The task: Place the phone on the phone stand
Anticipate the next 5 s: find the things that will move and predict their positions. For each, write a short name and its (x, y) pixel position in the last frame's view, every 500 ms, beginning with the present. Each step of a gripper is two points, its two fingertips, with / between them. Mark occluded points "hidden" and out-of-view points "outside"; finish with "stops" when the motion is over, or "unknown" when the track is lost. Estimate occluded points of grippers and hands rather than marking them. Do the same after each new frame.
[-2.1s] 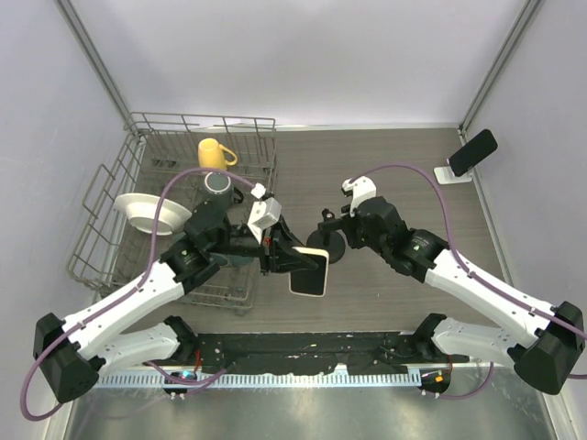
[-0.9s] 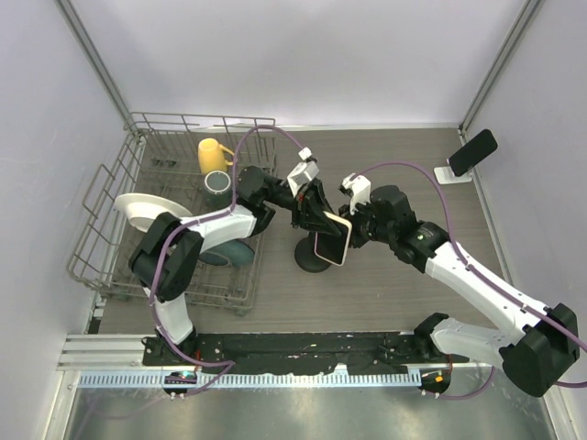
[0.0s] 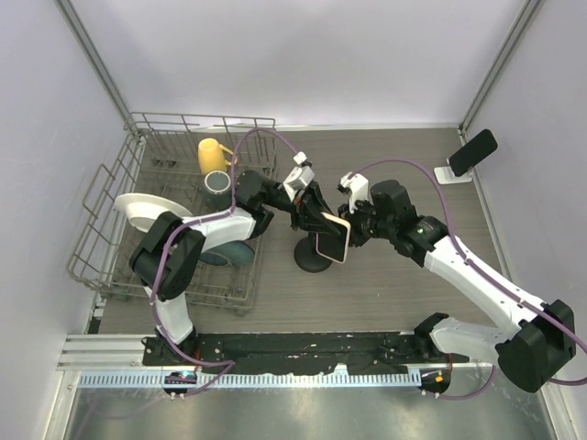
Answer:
phone in cream case: (333, 237) (330, 236) (327, 236) (332, 232) (332, 221) (321, 207) (324, 228) (320, 243) (321, 250) (324, 251) (324, 255)
black round-base phone stand: (319, 248) (318, 248) (318, 248) (322, 245) (321, 237) (312, 226) (317, 234) (323, 252) (325, 262) stops
robot's left gripper: (341, 227)/(339, 231) (338, 225)/(336, 229) (332, 226)/(330, 230) (333, 224)/(333, 228) (336, 209)/(340, 213) (321, 190)/(325, 192) (329, 220)/(332, 224) (331, 238)/(330, 242) (335, 243)/(334, 247) (338, 244)/(337, 248) (335, 247)/(335, 252)
robot's right gripper: (332, 235)/(335, 232) (332, 235)/(335, 232) (332, 232)/(335, 230) (335, 229)/(338, 227) (348, 224)/(350, 224) (328, 241)/(328, 241) (338, 238)/(360, 232) (329, 252)/(349, 241) (323, 256)/(338, 246) (322, 260)/(336, 249) (327, 261)/(335, 254)

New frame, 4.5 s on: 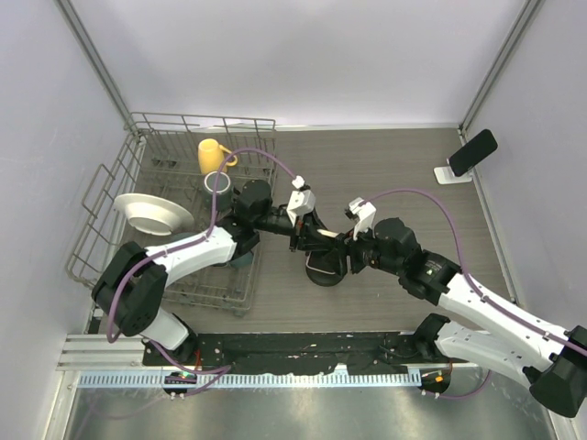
phone in cream case: (324, 251) (324, 256) (326, 256) (327, 255) (327, 256) (326, 257) (326, 258) (325, 257) (324, 258) (323, 254) (337, 247)
black round-base phone stand: (327, 263) (327, 267) (327, 267) (327, 266) (327, 267) (327, 268) (327, 269) (328, 269) (328, 269) (328, 268) (339, 264)
robot's left gripper: (338, 244)/(337, 248) (336, 247)/(335, 252) (338, 245)/(338, 250) (335, 237)/(338, 258) (309, 219)/(319, 250) (265, 217)/(287, 241) (254, 223)/(279, 244) (256, 226)/(279, 247) (263, 231)/(284, 254) (266, 234)/(287, 257) (269, 237)/(288, 261)
robot's right gripper: (322, 259)/(335, 249) (327, 261)/(335, 254) (330, 262)/(341, 256) (329, 260)/(351, 251) (330, 252)/(352, 243) (322, 240)/(350, 237) (316, 247)/(349, 249) (312, 245)/(345, 245) (323, 251)/(344, 241) (323, 247)/(329, 242) (338, 238)/(342, 235)

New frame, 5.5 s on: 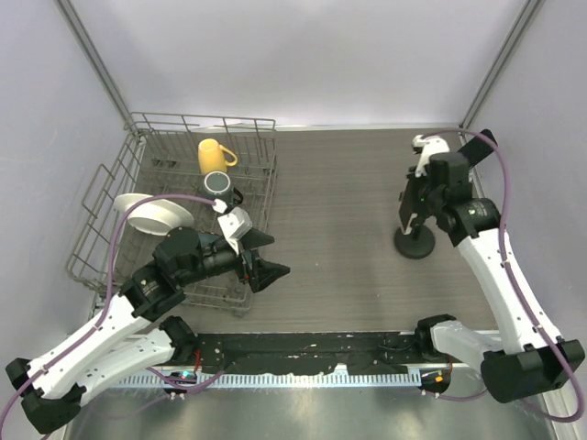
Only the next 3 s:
phone in cream case: (409, 205) (452, 185) (462, 179) (464, 178) stops
black round-base phone stand: (415, 229) (451, 214) (460, 205) stops
robot's right gripper: (411, 197)/(415, 196) (459, 175)/(463, 174) (470, 168)/(475, 167) (471, 167)/(475, 167) (472, 164)/(503, 161) (489, 135)/(525, 136) (346, 148)/(379, 141)

